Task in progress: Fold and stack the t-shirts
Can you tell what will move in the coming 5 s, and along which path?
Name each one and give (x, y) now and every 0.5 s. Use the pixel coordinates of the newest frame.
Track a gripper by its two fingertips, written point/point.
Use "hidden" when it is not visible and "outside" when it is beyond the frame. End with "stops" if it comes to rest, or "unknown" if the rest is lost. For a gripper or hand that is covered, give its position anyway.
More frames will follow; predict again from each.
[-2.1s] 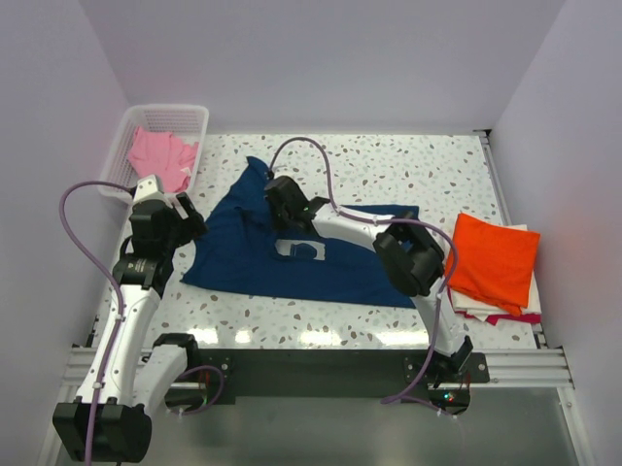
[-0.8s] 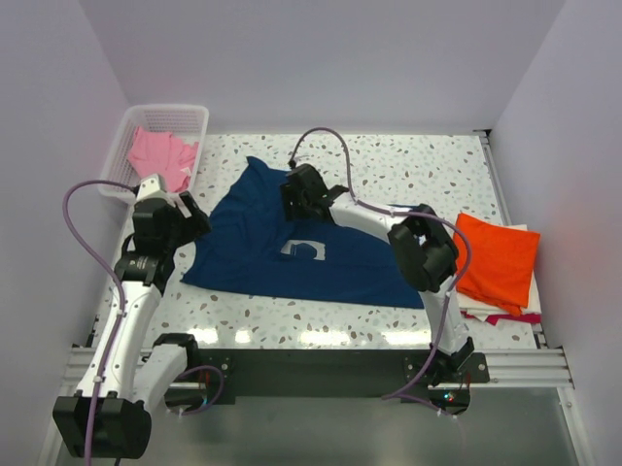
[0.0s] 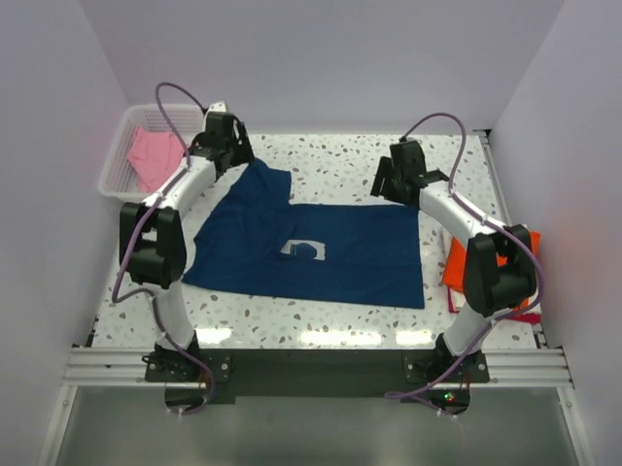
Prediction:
robot's left gripper: (223, 161)/(247, 155) (237, 159)/(256, 157) (245, 161)/(261, 160) (255, 154)/(256, 153) (258, 147)/(258, 147) (258, 144)/(258, 144) (258, 141)/(258, 141) (254, 131)/(254, 131) (245, 130)/(245, 130) (231, 156)/(231, 156) (221, 188)/(221, 188)
robot's right gripper: (375, 192)/(396, 197) (379, 192)/(398, 199) (385, 191)/(404, 198) (399, 195)/(417, 203) (411, 208)/(427, 216) (410, 204)/(423, 211) (415, 207)/(416, 208) (416, 201)/(416, 201) (422, 196)/(422, 196) (424, 215)/(424, 215) (424, 231)/(424, 231)

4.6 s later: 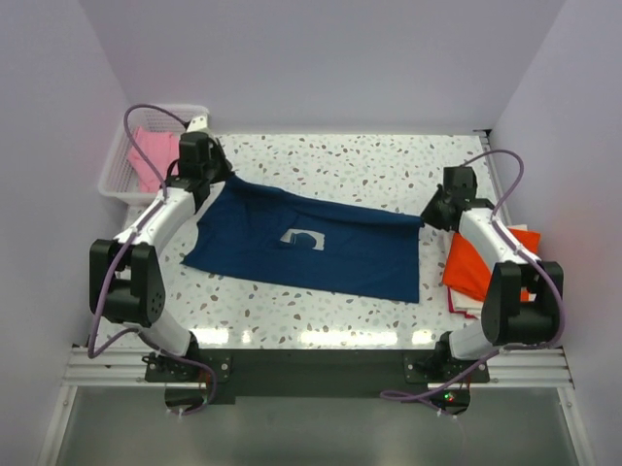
robot's left gripper: (229, 165)/(229, 165) (217, 191)/(217, 191) (209, 212)/(209, 212) (205, 225)/(205, 225) (204, 234)/(204, 234) (207, 241)/(207, 241) (207, 243)/(207, 243) (208, 259)/(208, 259) (210, 258)/(210, 258) (213, 255)/(213, 255) (211, 248)/(215, 245)
robot's right gripper: (424, 219)/(424, 219) (423, 236)/(423, 236) (421, 243)/(421, 243) (420, 246)/(420, 246) (419, 246)/(422, 248) (412, 239)/(419, 244) (354, 230)/(362, 232) (308, 224)/(316, 224) (305, 233)/(312, 233) (305, 247)/(312, 246) (299, 231)/(306, 230)

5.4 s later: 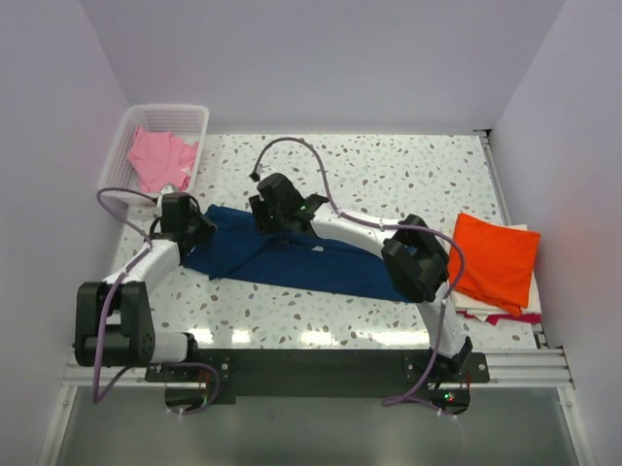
robot's left gripper: (208, 230)/(213, 226) (214, 213)/(220, 208) (220, 207)/(220, 207) (221, 204)/(221, 204) (221, 202)/(221, 202) (221, 200)/(221, 200) (222, 198)/(227, 194) (224, 189)/(232, 184) (245, 226)/(249, 224) (243, 230)/(246, 227) (261, 191)/(267, 188)
robot's right gripper: (257, 227)/(267, 223) (236, 233)/(248, 225) (239, 241)/(246, 235) (248, 241)/(248, 240) (245, 242)/(245, 242) (246, 252)/(246, 252) (266, 264)/(276, 258) (327, 219)/(340, 218) (387, 236)/(400, 238) (382, 248)/(393, 251) (334, 281)/(345, 283)

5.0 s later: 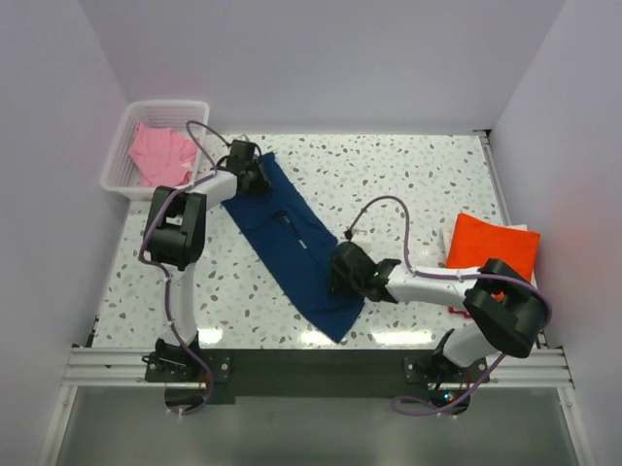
navy blue t-shirt: (295, 246) (292, 254) (293, 254) (293, 254) (294, 258) (295, 259) (295, 259) (300, 252) (312, 231) stops
robot's left gripper: (263, 189)/(269, 186) (289, 180)/(301, 177) (296, 160)/(308, 157) (272, 186)/(284, 181) (276, 229)/(286, 225) (270, 250)/(279, 248) (267, 251)/(276, 249) (268, 250)/(277, 248) (275, 253)/(284, 251) (276, 260)/(285, 258) (255, 278)/(265, 275)
robot's right gripper: (328, 286)/(339, 287) (304, 311)/(320, 310) (326, 298)/(337, 297) (334, 323)/(338, 322) (332, 325)/(348, 322) (327, 211)/(341, 213) (315, 180)/(327, 182) (323, 178)/(323, 178) (343, 159)/(348, 160) (354, 175)/(366, 178) (323, 270)/(330, 269)

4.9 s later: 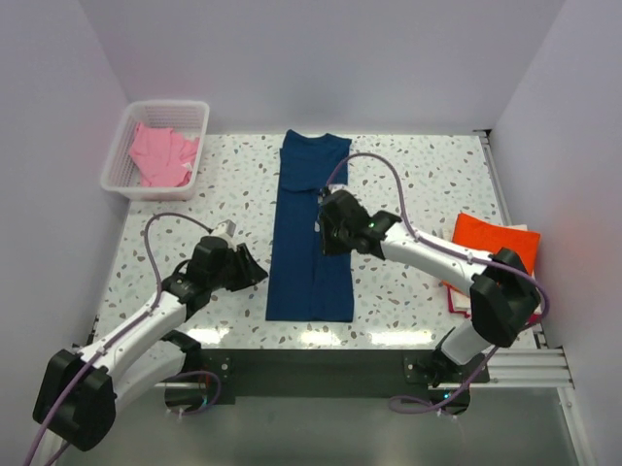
robot's left gripper: (256, 277)/(266, 274) (253, 285)/(264, 281) (254, 282)/(264, 279) (254, 288)/(264, 285) (258, 292)/(267, 289) (258, 292)/(267, 289) (260, 296)/(271, 294) (255, 306)/(267, 303) (260, 309)/(271, 306) (265, 310)/(273, 307) (274, 318)/(274, 318)
robot's right gripper: (322, 248)/(328, 247) (316, 300)/(326, 296) (311, 314)/(320, 310) (318, 307)/(318, 307) (319, 304)/(319, 304) (309, 316)/(309, 316) (317, 304)/(326, 302) (350, 320)/(364, 320) (344, 319)/(356, 321) (337, 315)/(345, 316) (352, 320)/(352, 320)

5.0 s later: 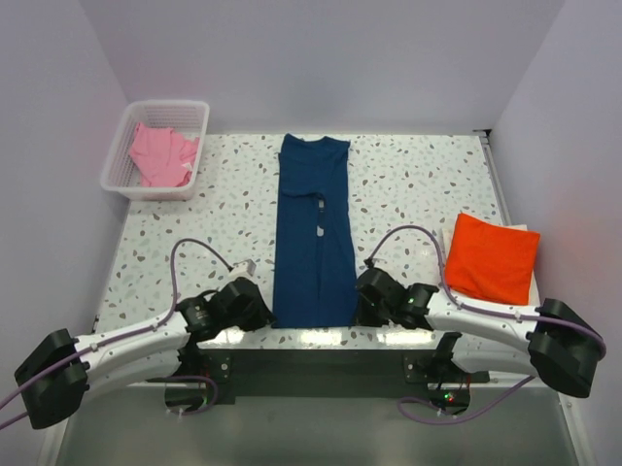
navy blue t-shirt: (314, 234) (316, 239) (315, 220) (315, 211) (315, 206) (315, 203) stops
robot's left gripper: (274, 319)/(274, 319) (283, 310)/(283, 310) (288, 263)/(288, 263) (290, 229)/(290, 229) (288, 216)/(288, 216) (284, 207)/(284, 207) (278, 207)/(278, 207) (279, 203)/(282, 202) (273, 192)/(277, 191) (298, 201)/(298, 201) (293, 197)/(293, 197)
robot's right gripper: (353, 321)/(353, 321) (354, 318)/(354, 318) (341, 265)/(341, 265) (340, 229)/(340, 229) (340, 216)/(340, 216) (344, 208)/(344, 208) (344, 207)/(344, 207) (346, 200)/(347, 201) (348, 194)/(358, 198) (329, 196)/(339, 197) (342, 195)/(351, 197)

